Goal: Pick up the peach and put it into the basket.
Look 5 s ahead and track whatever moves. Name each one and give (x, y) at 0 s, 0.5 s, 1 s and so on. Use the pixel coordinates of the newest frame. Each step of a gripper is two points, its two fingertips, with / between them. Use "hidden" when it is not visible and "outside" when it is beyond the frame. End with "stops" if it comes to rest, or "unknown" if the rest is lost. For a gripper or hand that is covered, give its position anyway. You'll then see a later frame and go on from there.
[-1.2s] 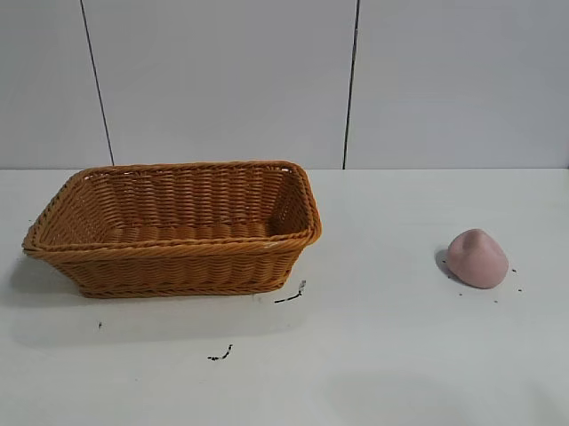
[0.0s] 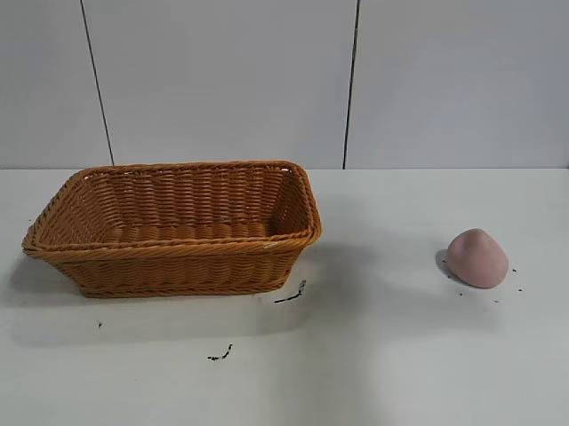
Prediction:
pink peach: (477, 258) (477, 258) (477, 258) (480, 247) (485, 222) (465, 112) (361, 70) (276, 150) (209, 215) (204, 230) (204, 230)
black robot gripper: outside (518, 171)/(557, 167) (469, 231)/(535, 227) (453, 254)/(516, 247) (479, 229)/(500, 218) (459, 122)/(477, 111) (356, 81)/(375, 70) (273, 162)/(289, 150) (202, 216)/(228, 203) (171, 183)/(247, 166) (289, 95)/(365, 89)

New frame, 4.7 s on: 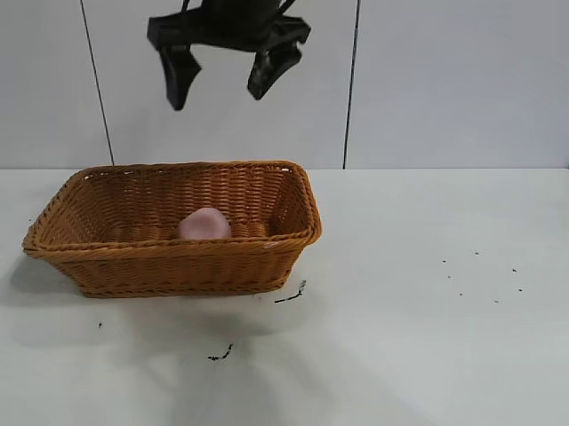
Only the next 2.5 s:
black robot gripper: (178, 109)/(256, 99) (377, 84)/(450, 81) (447, 62)/(525, 64) outside outside outside

